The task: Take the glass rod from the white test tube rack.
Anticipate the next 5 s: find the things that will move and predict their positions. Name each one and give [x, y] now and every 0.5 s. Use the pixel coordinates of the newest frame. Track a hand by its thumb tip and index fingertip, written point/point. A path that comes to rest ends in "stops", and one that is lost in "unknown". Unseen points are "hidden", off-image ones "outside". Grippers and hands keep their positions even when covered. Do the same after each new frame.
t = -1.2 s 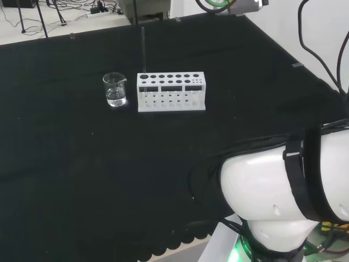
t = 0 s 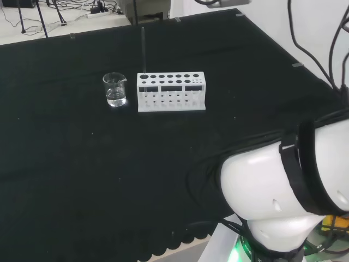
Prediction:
robot hand: outside outside outside outside outside [142, 12]/[137, 10] [142, 17]/[138, 15] [143, 25]/[138, 23] [143, 32]/[138, 31] [144, 37]/[139, 36] [146, 40]/[141, 40]

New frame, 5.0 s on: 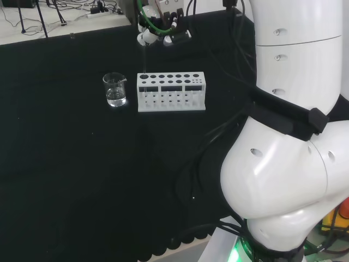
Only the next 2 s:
thin glass rod: [145, 66] [145, 66] [145, 64] [143, 50] [140, 34]
robot hand: [146, 40]/[141, 40] [143, 41]/[139, 40] [146, 40]/[141, 39] [143, 28]/[139, 26] [140, 13]/[136, 11]

